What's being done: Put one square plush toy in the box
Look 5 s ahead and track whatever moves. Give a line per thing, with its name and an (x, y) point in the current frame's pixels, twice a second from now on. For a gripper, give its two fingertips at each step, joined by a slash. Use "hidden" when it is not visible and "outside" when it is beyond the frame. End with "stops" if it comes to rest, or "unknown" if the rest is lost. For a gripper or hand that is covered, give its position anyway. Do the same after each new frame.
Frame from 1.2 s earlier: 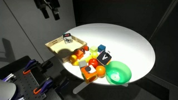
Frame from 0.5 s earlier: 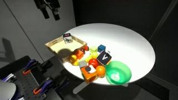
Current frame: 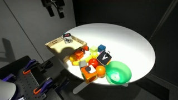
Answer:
black plush cube with letter A: (104, 58) (104, 58) (104, 58) (104, 58) (104, 58) (104, 58) (104, 58) (105, 58) (105, 59) (104, 54) (102, 46)
gripper: (62, 19)/(53, 17) (71, 19)/(63, 16) (82, 23)/(73, 21) (96, 31)/(85, 29) (105, 42)/(93, 38) (110, 48)/(98, 45) (111, 53)/(99, 50) (110, 56)/(100, 54) (107, 57)/(103, 56) (106, 54)/(104, 53) (102, 43)/(101, 42)

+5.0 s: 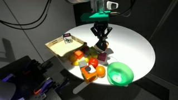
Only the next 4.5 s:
black plush cube with letter A: (102, 46) (95, 40) (90, 37) (87, 36) (83, 35) (75, 37) (70, 44) (71, 42) (72, 41) (72, 41)
gripper: (102, 43)/(101, 42) (95, 35)/(94, 35) (87, 33)/(86, 32) (84, 31)/(83, 31) (83, 31)/(82, 31) (75, 33)/(74, 33) (71, 35)/(66, 35) (72, 30)/(62, 30) (68, 27)/(57, 28) (64, 22)/(53, 22)

